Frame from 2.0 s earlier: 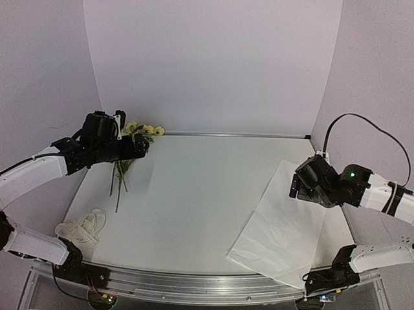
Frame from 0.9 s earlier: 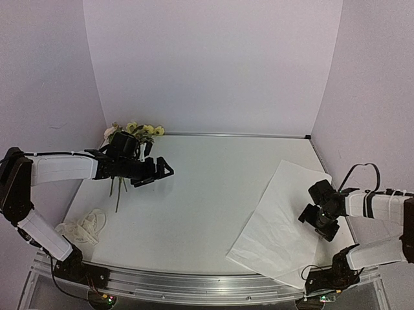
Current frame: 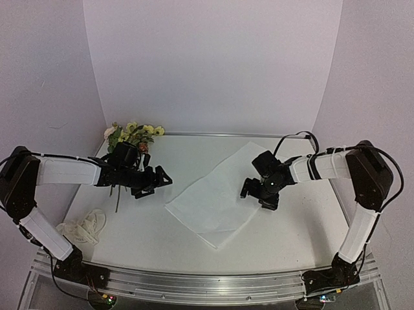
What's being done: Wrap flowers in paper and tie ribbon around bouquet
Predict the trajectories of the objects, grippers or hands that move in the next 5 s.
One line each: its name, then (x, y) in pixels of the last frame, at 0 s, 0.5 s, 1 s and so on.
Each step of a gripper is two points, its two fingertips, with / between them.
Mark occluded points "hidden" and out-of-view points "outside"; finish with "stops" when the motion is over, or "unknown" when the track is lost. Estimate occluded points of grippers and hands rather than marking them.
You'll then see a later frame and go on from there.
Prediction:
white wrapping paper: (224, 194) (219, 189) (219, 189) (219, 189) (219, 188) (213, 191) (198, 197) (183, 204) (178, 206) (177, 208) (176, 209)
left gripper: (172, 182)/(154, 192) (166, 191)/(153, 198) (168, 192)/(157, 198) (167, 192)/(159, 197) (167, 192)/(161, 196) (170, 193)/(167, 196) (179, 195)/(176, 198) (188, 197)/(186, 200) (192, 198)/(190, 201) (194, 200)/(192, 203) (195, 201)/(193, 204)
right gripper: (242, 197)/(260, 203) (236, 194)/(254, 200) (236, 194)/(254, 200) (236, 194)/(253, 199) (235, 193)/(252, 199) (232, 191)/(248, 197) (226, 187)/(242, 193) (219, 184)/(236, 189) (210, 187)/(226, 193) (200, 192)/(214, 201) (197, 195)/(207, 203)

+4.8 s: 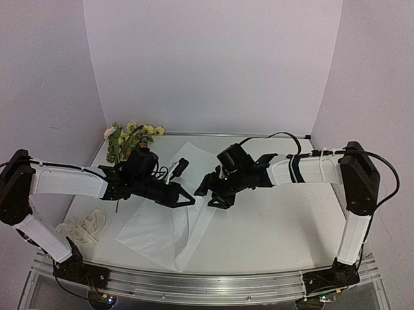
white wrapping paper: (176, 209) (175, 211) (174, 212) (175, 211) (184, 207) (202, 199) (208, 200) (213, 203) (216, 205) stops
left gripper: (195, 201)/(193, 204) (194, 198)/(191, 202) (168, 169)/(155, 178) (168, 183)/(157, 193) (169, 189)/(157, 200) (169, 186)/(158, 197) (171, 184)/(160, 195) (174, 184)/(162, 193) (176, 183)/(163, 191) (162, 194)/(148, 203) (151, 202)/(137, 211)
right gripper: (195, 194)/(208, 205) (200, 196)/(206, 202) (205, 200)/(208, 202) (210, 197)/(213, 200) (225, 205)/(228, 208) (252, 225)/(255, 227) (258, 229)/(267, 231) (261, 231)/(276, 233) (264, 226)/(283, 229) (267, 213)/(282, 218) (270, 205)/(282, 212)

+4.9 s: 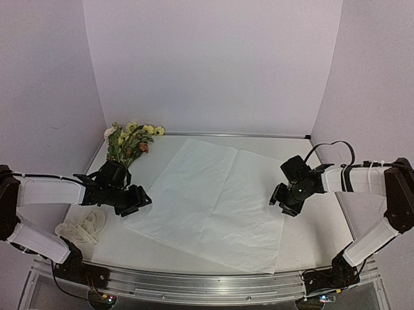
white wrapping paper: (216, 205) (215, 204) (214, 204) (212, 202) (218, 201) (222, 201) (223, 200) (223, 199) (218, 197) (214, 192) (219, 193)
left gripper: (152, 201)/(138, 211) (147, 205)/(132, 213) (141, 209)/(127, 215) (144, 219)/(140, 222) (158, 230)/(155, 233) (173, 231)/(171, 233) (181, 223)/(178, 225) (186, 224)/(183, 226) (194, 238)/(188, 241) (203, 240)/(190, 244) (175, 208)/(161, 215)
right gripper: (270, 204)/(282, 211) (270, 207)/(282, 215) (271, 211)/(282, 219) (268, 198)/(274, 203) (261, 179)/(266, 185) (260, 196)/(269, 201) (279, 216)/(288, 223) (290, 221)/(296, 228) (285, 199)/(289, 204) (283, 183)/(288, 187) (292, 177)/(299, 180)

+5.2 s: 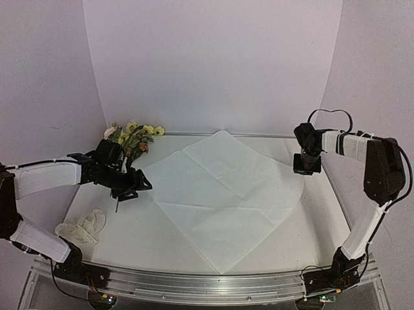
white wrapping paper: (221, 196) (222, 197) (223, 197) (224, 197) (223, 200) (223, 204) stops
yellow flower bunch: (128, 147) (128, 147) (128, 147) (128, 147) (128, 139) (127, 131) (133, 121) (194, 114) (227, 134) (229, 130) (231, 127)
orange rose stem: (125, 165) (125, 165) (125, 165) (125, 164) (126, 159) (127, 154) (135, 147) (199, 140) (232, 160) (236, 157) (240, 155)
left gripper: (152, 187)/(138, 197) (143, 179)/(128, 188) (134, 171)/(118, 178) (125, 162)/(110, 169) (124, 158)/(112, 163) (122, 154)/(115, 157) (129, 147)/(125, 150) (191, 144)/(188, 147) (226, 164)/(223, 167) (230, 162)/(227, 165) (234, 159)/(231, 162)
right gripper: (296, 172)/(304, 174) (272, 183)/(286, 185) (249, 194)/(267, 196) (228, 205)/(249, 206) (224, 210)/(246, 211) (221, 215)/(243, 215) (223, 208)/(243, 210) (255, 197)/(271, 201) (264, 197)/(278, 202) (253, 194)/(267, 199) (241, 191)/(256, 197)

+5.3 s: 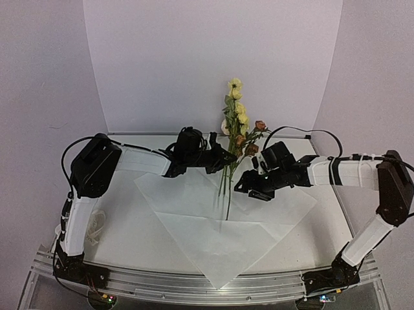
yellow flower bunch: (233, 125) (233, 126) (233, 127) (233, 129) (227, 141) (221, 149) (214, 156) (210, 159) stops
orange rose stem: (243, 154) (243, 154) (244, 154) (245, 154) (250, 152) (255, 148) (260, 143) (259, 142) (252, 143) (240, 147) (237, 155)
left gripper: (236, 158)/(234, 161) (237, 159)/(234, 162) (237, 160)/(234, 163) (237, 161)/(234, 164) (235, 165)/(233, 169) (233, 170)/(230, 174) (231, 176)/(228, 179) (228, 177)/(222, 181) (225, 175)/(214, 181) (203, 173)/(189, 180) (192, 174)/(178, 182)
right gripper: (235, 189)/(249, 196) (234, 186)/(245, 192) (233, 183)/(240, 187) (232, 180)/(235, 183) (242, 177)/(247, 179) (249, 171)/(254, 174) (255, 165)/(259, 168) (253, 162)/(257, 166) (247, 163)/(251, 166) (235, 166)/(239, 168) (230, 174)/(234, 176)

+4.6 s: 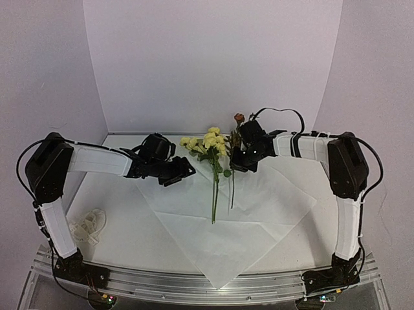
orange rose stem: (237, 148) (237, 156) (237, 164) (236, 167) (240, 169) (240, 169) (236, 168) (232, 167) (234, 167) stops
left gripper: (195, 172)/(181, 180) (191, 175)/(177, 182) (187, 177)/(174, 185) (188, 180)/(176, 187) (190, 181)/(177, 189) (190, 181)/(178, 189) (191, 180)/(179, 188) (192, 179)/(180, 187) (193, 179)/(180, 187) (190, 180)/(178, 189) (180, 197)/(168, 205)
right gripper: (231, 167)/(235, 169) (230, 175)/(233, 178) (227, 181)/(231, 184) (224, 178)/(228, 181) (223, 178)/(234, 181) (235, 160)/(246, 167) (234, 160)/(243, 167) (231, 160)/(238, 166) (231, 160)/(239, 169) (237, 160)/(247, 170) (240, 199)/(255, 204)

